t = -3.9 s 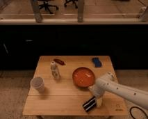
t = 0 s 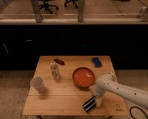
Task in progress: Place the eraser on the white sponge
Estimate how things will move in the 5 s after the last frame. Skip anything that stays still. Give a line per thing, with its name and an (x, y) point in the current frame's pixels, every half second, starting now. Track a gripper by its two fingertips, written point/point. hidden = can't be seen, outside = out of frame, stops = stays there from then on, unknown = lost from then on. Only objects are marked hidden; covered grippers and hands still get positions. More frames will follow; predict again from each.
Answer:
black eraser with white stripes: (92, 103) (92, 103) (92, 103) (92, 103) (92, 103) (92, 103) (92, 103) (92, 103) (93, 104) (93, 102) (93, 99)
robot's right gripper: (96, 104)/(89, 89) (96, 104)/(89, 89) (96, 104)/(89, 89) (96, 104)/(89, 89) (97, 105)/(91, 89) (97, 107)/(90, 91) (94, 107)/(90, 95) (92, 102)/(92, 100) (92, 101)/(91, 100) (92, 100)/(92, 99) (93, 97)/(92, 96)

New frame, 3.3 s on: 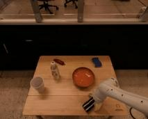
black eraser with white stripes: (92, 103) (92, 103) (93, 103) (93, 100) (93, 97) (92, 91) (91, 84) (90, 78) (90, 72) (90, 68) (91, 65)
robot's right gripper: (93, 103)/(90, 98) (92, 101)/(92, 100) (92, 101)/(92, 100) (92, 98)/(92, 97) (93, 95)/(92, 94) (92, 89)/(92, 88) (90, 82)/(90, 81) (89, 76)/(89, 75) (90, 70)/(89, 69) (90, 67)/(90, 66) (90, 64)/(89, 63)

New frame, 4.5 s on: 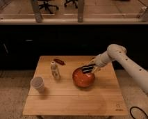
black eraser with white stripes: (90, 68) (91, 65) (92, 62) (95, 61) (97, 60) (96, 59) (95, 58) (95, 57) (96, 57) (97, 58) (97, 59)
robot's right gripper: (90, 67)/(90, 66) (90, 64)/(89, 63) (90, 61)/(90, 60) (95, 60)/(95, 60) (97, 59)/(97, 58) (95, 58)/(95, 57) (94, 57)/(94, 56) (94, 55)/(94, 54) (96, 55)/(96, 54) (97, 56)/(97, 55) (98, 58)/(98, 57)

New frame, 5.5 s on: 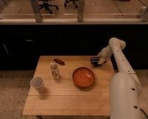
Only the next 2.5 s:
robot's right gripper: (98, 59)/(98, 59) (98, 59)/(98, 59) (98, 59)/(98, 59) (97, 60)/(97, 58) (98, 64)/(96, 55) (98, 65)/(95, 54)

